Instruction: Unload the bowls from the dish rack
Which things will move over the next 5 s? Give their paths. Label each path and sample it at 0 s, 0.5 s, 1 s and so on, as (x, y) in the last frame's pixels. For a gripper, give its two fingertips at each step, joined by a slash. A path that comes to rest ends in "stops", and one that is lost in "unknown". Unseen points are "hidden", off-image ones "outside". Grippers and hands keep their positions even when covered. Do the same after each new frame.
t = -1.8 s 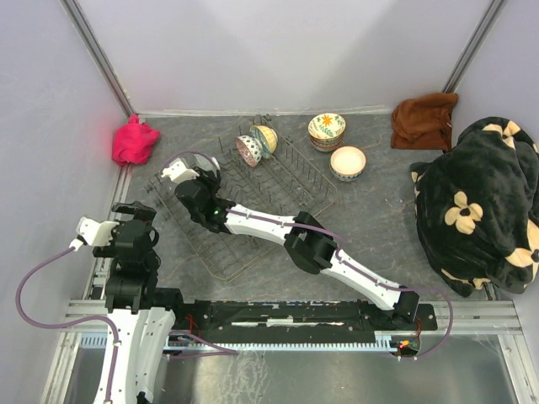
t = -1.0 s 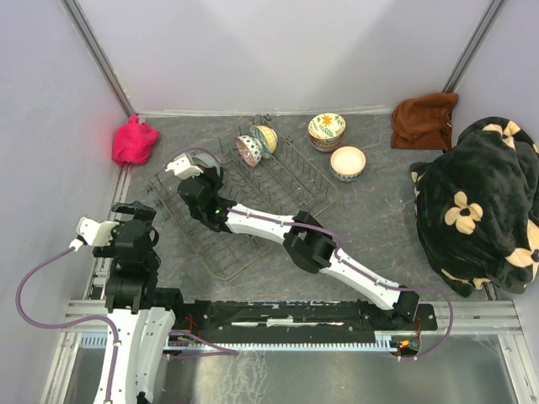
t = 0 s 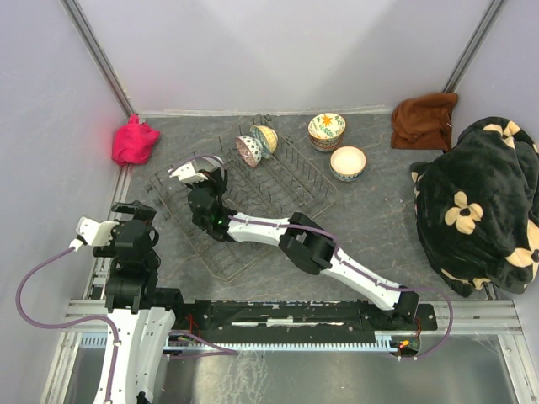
gray speckled bowl: (211, 167) (212, 165) (216, 160) (236, 150) (293, 133) (345, 133) (352, 149) (349, 153) (347, 157) stops
robot's left gripper: (123, 230)/(135, 202) (123, 230)/(135, 202) (123, 230)/(135, 202) (127, 225)/(140, 198) (152, 205)/(169, 184) (167, 196)/(184, 178) stops
robot's right gripper: (216, 167)/(216, 167) (217, 163)/(217, 163) (222, 158)/(222, 158) (241, 149)/(241, 149) (304, 118)/(304, 118) (373, 140)/(373, 140) (369, 152)/(369, 152) (365, 157)/(365, 157) (364, 162)/(364, 162) (362, 160)/(370, 164) (333, 141)/(350, 143)

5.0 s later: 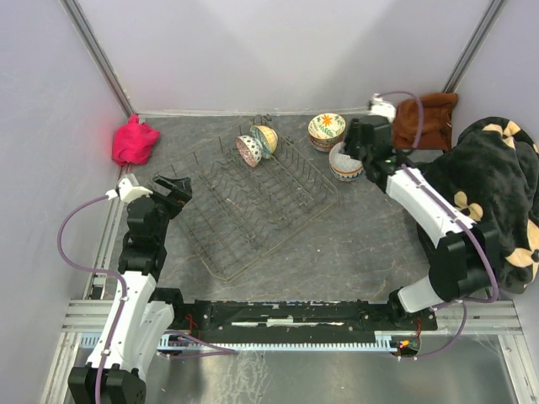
red patterned bowl: (248, 151) (248, 151) (248, 151) (248, 151) (248, 151) (248, 151) (247, 149) (247, 144) (251, 139) (271, 126) (327, 115)
robot's right gripper: (345, 143)/(361, 146) (257, 147)/(272, 140) (239, 151)/(253, 142) (241, 156)/(252, 148) (247, 149)/(255, 143) (251, 147)/(255, 145) (255, 142)/(255, 142) (253, 139)/(253, 139) (262, 135)/(262, 135) (278, 115)/(278, 115) (354, 110)/(354, 110)

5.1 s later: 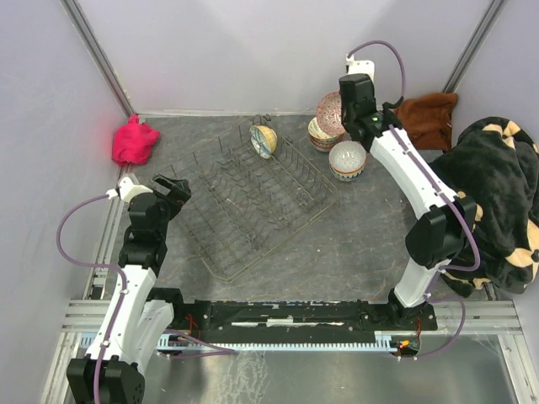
red patterned bowl: (334, 114) (345, 141) (345, 147) (346, 154) stops
robot's right gripper: (355, 112)/(355, 112) (365, 143)/(365, 143) (362, 151)/(362, 151) (363, 156)/(363, 156) (359, 154)/(369, 155) (354, 133)/(369, 134) (288, 136)/(301, 131) (260, 143)/(272, 137) (261, 142)/(272, 136) (263, 140)/(272, 135) (267, 135)/(270, 134)

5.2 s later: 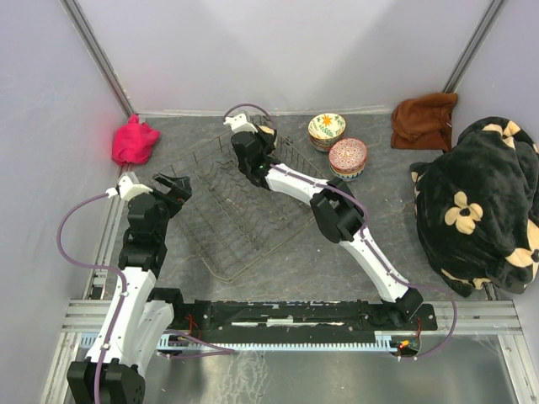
yellow and blue bowl: (264, 141) (263, 140) (262, 137) (263, 133) (267, 125) (293, 113) (330, 116) (343, 142) (344, 149) (345, 151) (346, 153)
robot's right gripper: (269, 135)/(270, 134) (268, 135)/(268, 135) (265, 130)/(265, 130) (267, 130)/(267, 130) (270, 119)/(270, 119) (298, 105)/(298, 105) (366, 127)/(366, 127) (364, 146)/(364, 146) (363, 150)/(363, 150) (363, 153)/(363, 153) (357, 151)/(368, 154)

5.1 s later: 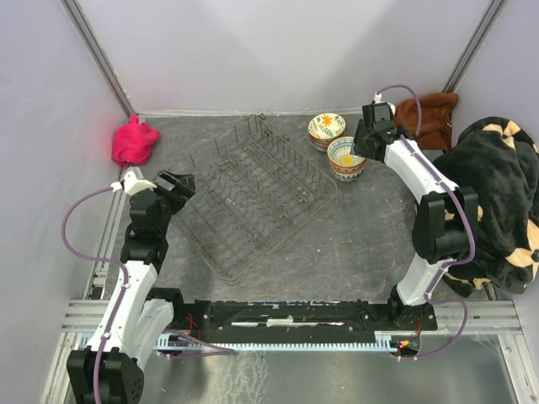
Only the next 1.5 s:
robot's right gripper: (357, 152)/(370, 155) (362, 142)/(380, 147) (365, 165)/(392, 174) (360, 189)/(386, 198)

